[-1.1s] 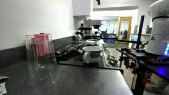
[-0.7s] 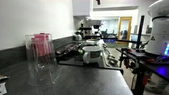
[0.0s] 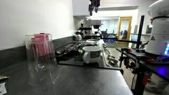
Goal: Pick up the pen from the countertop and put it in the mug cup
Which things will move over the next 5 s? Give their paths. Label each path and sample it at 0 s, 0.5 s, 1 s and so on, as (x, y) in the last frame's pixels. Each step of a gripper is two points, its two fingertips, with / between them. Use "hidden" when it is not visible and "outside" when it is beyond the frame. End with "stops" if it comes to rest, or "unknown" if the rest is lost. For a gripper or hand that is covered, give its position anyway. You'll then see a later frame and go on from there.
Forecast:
green pen: (84, 52) (84, 52) (84, 52) (84, 52) (84, 52) (84, 52) (84, 51) (83, 45) (87, 39) (94, 35) (95, 36)
gripper: (91, 16)/(96, 13) (88, 32)/(92, 31) (86, 42)/(90, 44) (84, 47)/(88, 49) (85, 51)/(88, 53) (85, 52)/(86, 52) (83, 51)/(84, 51) (80, 44)/(82, 44) (85, 36)/(88, 36) (92, 35)/(94, 34) (96, 35)/(99, 34)

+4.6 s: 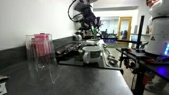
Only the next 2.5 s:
green pen: (95, 34) (95, 37) (94, 40) (93, 47) (91, 54) (92, 54)
gripper: (93, 34)/(96, 34) (96, 36)/(99, 35) (93, 38)/(96, 37) (92, 46)/(95, 44) (84, 46)/(95, 41) (82, 39)/(95, 34)

